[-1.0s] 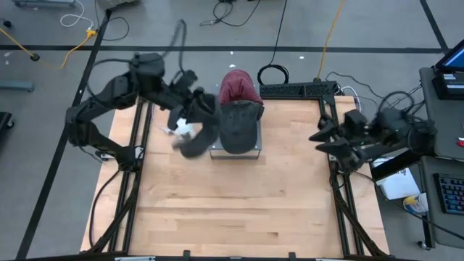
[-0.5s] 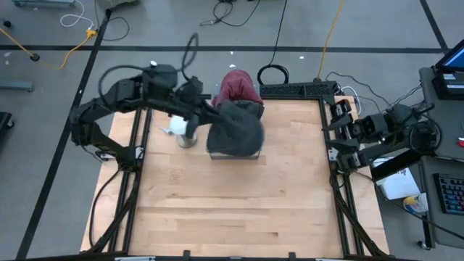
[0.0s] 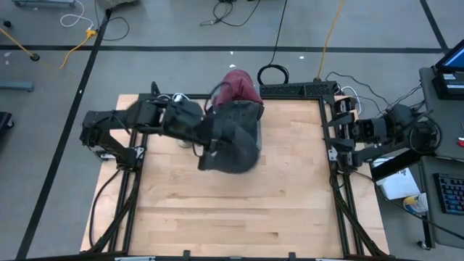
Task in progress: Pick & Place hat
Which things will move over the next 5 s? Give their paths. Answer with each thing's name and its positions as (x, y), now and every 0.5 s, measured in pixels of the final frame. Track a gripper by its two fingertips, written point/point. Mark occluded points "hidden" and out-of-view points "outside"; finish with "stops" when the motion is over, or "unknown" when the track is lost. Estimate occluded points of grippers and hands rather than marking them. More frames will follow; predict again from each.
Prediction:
dark gray baseball cap: (230, 146) (235, 134) (236, 128) (236, 126) (236, 124) stops
robot's left gripper: (234, 142)/(234, 145) (238, 131)/(237, 134) (232, 116)/(231, 118) (237, 109)/(236, 111) (238, 102)/(238, 104) (239, 100)/(238, 106) (237, 90)/(236, 104) (227, 76)/(231, 90) (193, 77)/(197, 91) (170, 87)/(174, 101) (159, 98)/(163, 110)
robot's right gripper: (323, 139)/(321, 128) (314, 137)/(313, 127) (300, 141)/(299, 131) (294, 136)/(293, 126) (294, 136)/(293, 126) (293, 137)/(293, 126) (293, 137)/(293, 127) (292, 137)/(293, 127) (292, 138)/(292, 127) (281, 147)/(281, 138) (276, 157)/(275, 149)

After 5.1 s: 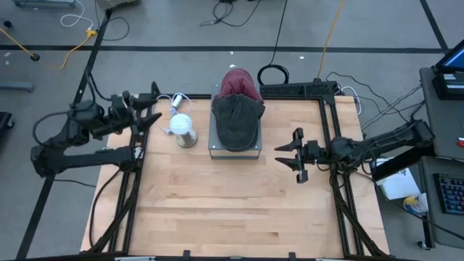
robot's left gripper: (160, 100)/(164, 112) (166, 113)/(169, 125) (172, 121)/(174, 131) (177, 124)/(179, 135) stops
robot's right gripper: (275, 157)/(275, 149) (276, 162)/(275, 155) (281, 164)/(280, 157) (283, 165)/(282, 158) (283, 156)/(283, 149) (284, 148)/(285, 142) (288, 145)/(290, 140) stops

